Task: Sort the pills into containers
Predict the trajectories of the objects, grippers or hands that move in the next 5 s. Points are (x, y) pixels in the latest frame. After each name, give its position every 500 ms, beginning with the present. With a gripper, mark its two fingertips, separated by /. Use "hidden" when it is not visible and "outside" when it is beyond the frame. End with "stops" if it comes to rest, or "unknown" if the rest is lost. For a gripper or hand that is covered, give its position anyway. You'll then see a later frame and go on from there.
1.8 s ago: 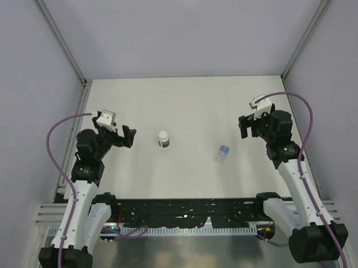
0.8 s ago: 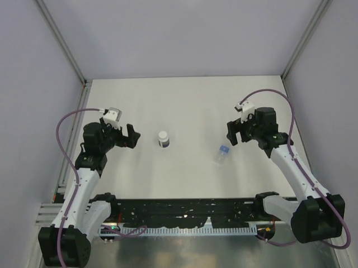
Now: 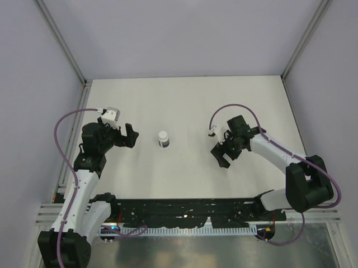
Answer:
clear pill organizer with blue lid: (222, 155) (222, 155) (220, 153) (218, 152) hidden hidden hidden (189, 138) (187, 144) (185, 148) (185, 148)
robot's left gripper: (120, 128)/(137, 132) (120, 128)/(137, 132) (120, 128)/(137, 132) (120, 128)/(137, 132) (120, 127)/(138, 132) (120, 127)/(138, 132) (121, 127)/(138, 132) (142, 122)/(155, 135) (170, 128)/(173, 149) (180, 136)/(179, 153) (182, 139)/(182, 151)
robot's right gripper: (220, 165)/(230, 152) (219, 168)/(228, 155) (214, 159)/(223, 147) (209, 155)/(219, 144) (215, 156)/(225, 144) (219, 160)/(227, 150) (220, 158)/(225, 152) (204, 144)/(207, 136) (191, 156)/(191, 146) (192, 159)/(191, 150) (192, 158)/(192, 149)

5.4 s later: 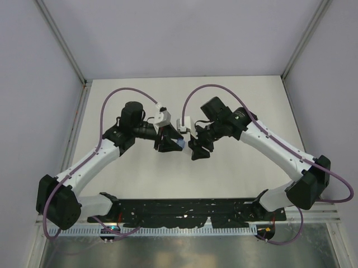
clear pill organizer with blue lid: (186, 147) (187, 145) (188, 142) (188, 142) (188, 142) (187, 143) (188, 144) (191, 143) (195, 141) (197, 144) (198, 145)
robot's left gripper: (184, 140)/(183, 148) (185, 137)/(185, 144) (184, 133)/(186, 145) (183, 129)/(187, 144) (182, 125)/(188, 140) (181, 120)/(189, 135) (178, 116)/(188, 129) (175, 114)/(185, 128) (154, 116)/(167, 129) (151, 128)/(163, 139) (153, 132)/(166, 141)
robot's right gripper: (192, 158)/(192, 149) (192, 155)/(193, 146) (193, 152)/(194, 143) (193, 152)/(194, 143) (193, 153)/(194, 144) (193, 154)/(195, 145) (193, 156)/(194, 147) (194, 155)/(196, 146) (200, 149)/(203, 141) (202, 152)/(206, 146) (202, 153)/(205, 147)

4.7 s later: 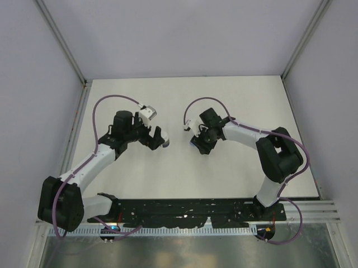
white pill bottle: (164, 140) (164, 140) (164, 140) (164, 140) (175, 134) (182, 130) (183, 130) (186, 136) (186, 142) (186, 141) (186, 131)
white bottle cap: (163, 135) hidden hidden hidden (172, 131) (176, 126) (178, 126) (179, 133) (180, 138) (181, 137) (181, 128)
robot's left gripper: (151, 130)/(164, 140) (155, 130)/(169, 139) (158, 131)/(171, 140) (160, 138)/(167, 143) (169, 132)/(175, 139) (181, 128)/(184, 135) (182, 128)/(186, 135) (175, 124)/(179, 143) (178, 130)/(179, 144) (181, 134)/(181, 141) (178, 125)/(182, 129)
robot's right gripper: (202, 152)/(205, 146) (201, 155)/(206, 146) (201, 155)/(207, 142) (200, 147)/(207, 135) (193, 143)/(198, 129) (186, 143)/(189, 127) (186, 140)/(188, 129) (189, 147)/(190, 136) (190, 153)/(190, 142) (190, 152)/(190, 142) (188, 142)/(192, 131)

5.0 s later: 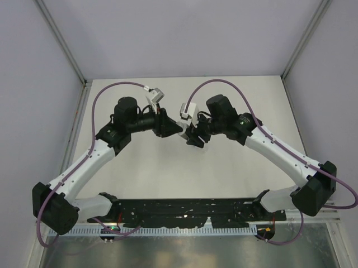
white pill bottle: (186, 131) (186, 133) (184, 145) (185, 142) (185, 129) (184, 134) (184, 144) (184, 141) (183, 132) (183, 138) (183, 135)
white bottle cap: (181, 127) (180, 130) (178, 141) (179, 138) (180, 125) (178, 130) (178, 141) (178, 138) (178, 127) (177, 134) (178, 131)
robot's left gripper: (178, 124)/(181, 128) (173, 125)/(180, 141) (178, 133)/(177, 151) (180, 139)/(180, 142) (174, 121)/(181, 126) (173, 124)/(177, 143) (179, 133)/(178, 149) (180, 135)/(181, 142) (174, 125)/(184, 132) (174, 130)/(176, 150) (179, 137)/(179, 151)
robot's right gripper: (188, 141)/(192, 130) (189, 144)/(192, 133) (190, 157)/(189, 146) (190, 155)/(190, 144) (186, 139)/(190, 128) (188, 145)/(191, 134) (189, 156)/(189, 144) (189, 152)/(190, 141) (187, 141)/(191, 130) (187, 151)/(189, 140) (188, 159)/(188, 148)

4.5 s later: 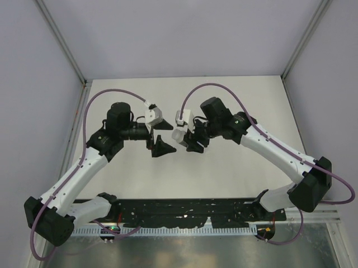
white pill bottle: (183, 138) (183, 135) (184, 132) (184, 130) (184, 136) (184, 142) (183, 143) (183, 134) (183, 136) (182, 146) (183, 144)
white bottle cap: (177, 135) (178, 131) (178, 128) (179, 125) (179, 132) (178, 138) (177, 139) (178, 130) (178, 132) (177, 143) (177, 140)
robot's left gripper: (173, 129)/(177, 149) (179, 136)/(178, 152) (178, 133)/(180, 138) (173, 125)/(185, 131) (171, 128)/(174, 149) (178, 137)/(177, 153) (178, 135)/(180, 140) (172, 126)/(181, 130) (171, 127)/(178, 143) (177, 135)/(177, 152) (179, 139)/(179, 146)
robot's right gripper: (187, 149)/(189, 138) (188, 159)/(188, 147) (188, 149)/(190, 138) (187, 141)/(192, 130) (187, 152)/(189, 141) (188, 158)/(188, 147) (188, 152)/(190, 141) (186, 142)/(190, 131) (187, 148)/(190, 138) (188, 160)/(188, 149) (188, 158)/(189, 147)

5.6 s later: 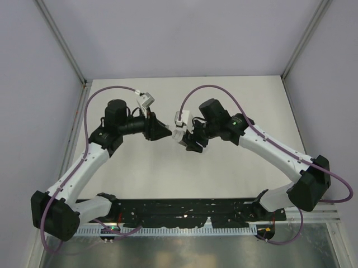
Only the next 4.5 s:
white pill bottle: (183, 138) (184, 140) (190, 144) (199, 144) (199, 143) (202, 140) (205, 139) (208, 138) (210, 138) (207, 139)
white bottle cap: (166, 128) (164, 127) hidden hidden (151, 141) stops
robot's left gripper: (169, 128)/(172, 132) (162, 125)/(166, 128) (151, 135)/(156, 136) (148, 139)/(156, 141) (145, 139)/(159, 141) (152, 123)/(167, 128) (184, 123)/(194, 128) (187, 130)/(193, 137) (194, 128)/(202, 134) (199, 134)/(207, 137)
robot's right gripper: (187, 149)/(189, 137) (188, 150)/(191, 139) (196, 154)/(198, 143) (204, 155)/(208, 145) (203, 154)/(207, 144) (206, 151)/(211, 142) (212, 149)/(217, 140) (214, 153)/(218, 143) (210, 147)/(214, 137) (207, 149)/(211, 139)

